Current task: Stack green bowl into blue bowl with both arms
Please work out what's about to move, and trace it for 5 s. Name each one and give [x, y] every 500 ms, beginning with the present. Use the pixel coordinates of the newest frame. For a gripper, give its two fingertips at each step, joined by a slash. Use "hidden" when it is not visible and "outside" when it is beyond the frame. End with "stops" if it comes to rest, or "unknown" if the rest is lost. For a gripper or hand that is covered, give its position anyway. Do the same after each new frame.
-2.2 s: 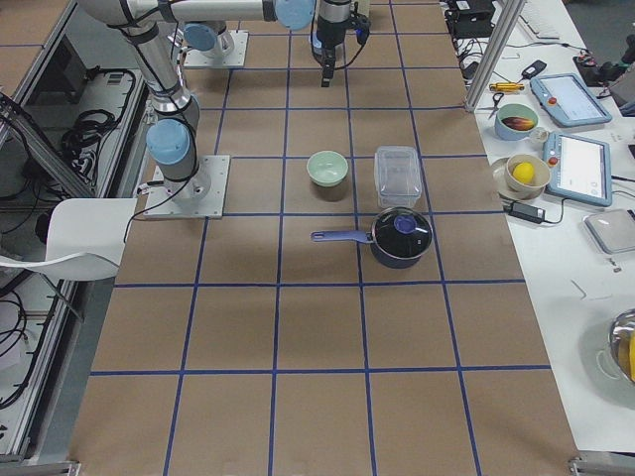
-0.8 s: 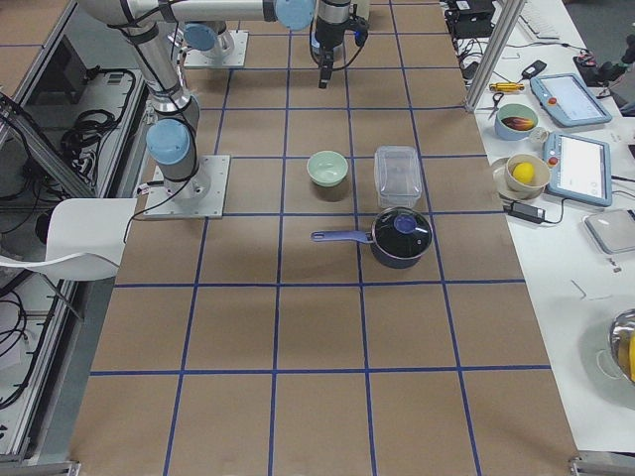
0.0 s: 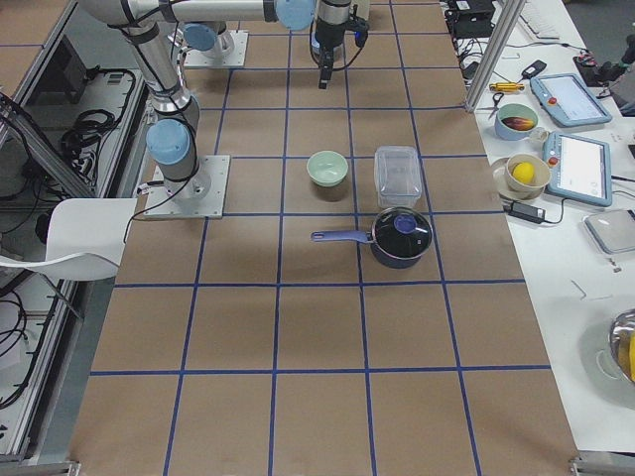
blue bowl: [326, 48] [326, 48] [326, 48] [326, 48] [326, 48] [327, 47] [328, 46] [329, 43] [336, 36] [341, 41] [340, 61]
robot's left gripper: outside/[331, 1] outside/[332, 1] outside/[338, 4] [333, 8]/[337, 20] [328, 19]/[332, 31] [326, 22]/[329, 34] [323, 27]/[324, 37] [323, 33]/[323, 34] [331, 26]/[331, 27] [341, 27]/[342, 27] [346, 52]/[346, 53]

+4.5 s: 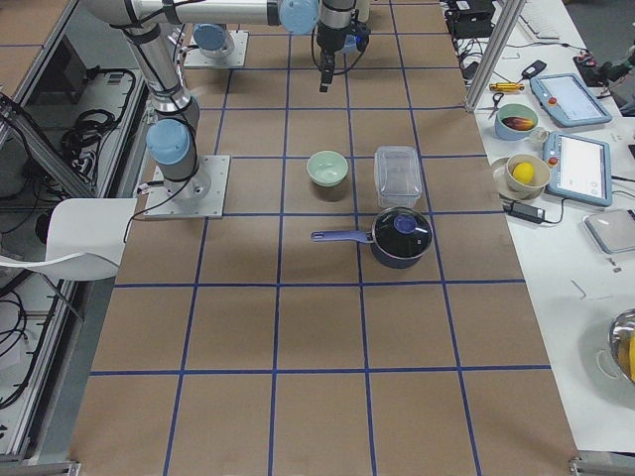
green bowl: [326, 169] [326, 169] [326, 169] [326, 169] [326, 169] [326, 169] [326, 169] [326, 171] [326, 172] [336, 163] [348, 139]
blue bowl: [341, 41] [340, 62] [339, 83] [338, 104] stops
robot's left gripper: [342, 27]/[342, 28] [346, 53]/[346, 54] [339, 80]/[339, 81] [334, 91]/[334, 91] [346, 74]/[349, 83] [355, 30]/[357, 42] [355, 10]/[356, 23] stops
robot's right gripper: [323, 73]/[323, 91] [323, 73]/[323, 91] [323, 73]/[323, 91] [323, 73]/[323, 91] [323, 75]/[323, 93] [332, 95]/[332, 112] [337, 128]/[338, 143] [332, 150]/[332, 164] [331, 161]/[330, 168] [335, 161]/[335, 162] [351, 129]/[351, 130]

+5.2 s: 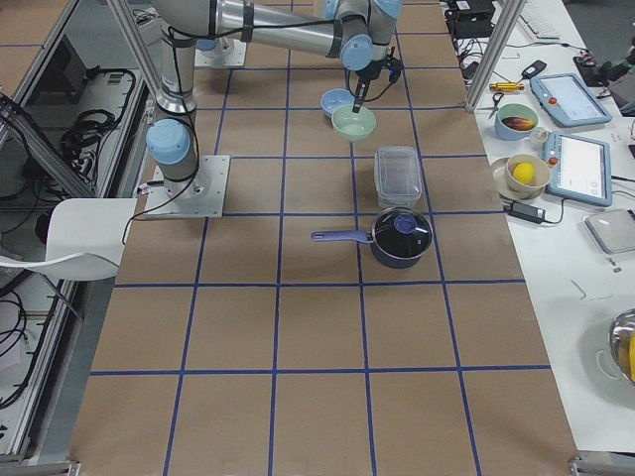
green bowl: [353, 123] [347, 98] [342, 91] [338, 96] [338, 98] stops
robot's left gripper: [354, 7]/[355, 19] [355, 3]/[355, 16] [354, 1]/[355, 14] [354, 1]/[355, 14] [353, 1]/[354, 14] outside/[355, 13] [348, 0]/[349, 14] outside/[333, 10] outside/[328, 4] stops
robot's right gripper: [355, 111]/[355, 111] [349, 79]/[349, 80] [344, 81]/[344, 82] [340, 85]/[340, 86] [340, 81]/[338, 88] [345, 69]/[343, 83] [343, 65]/[344, 81] [333, 62]/[336, 80] [329, 57]/[330, 76] [328, 51]/[328, 70] [329, 59]/[329, 78]

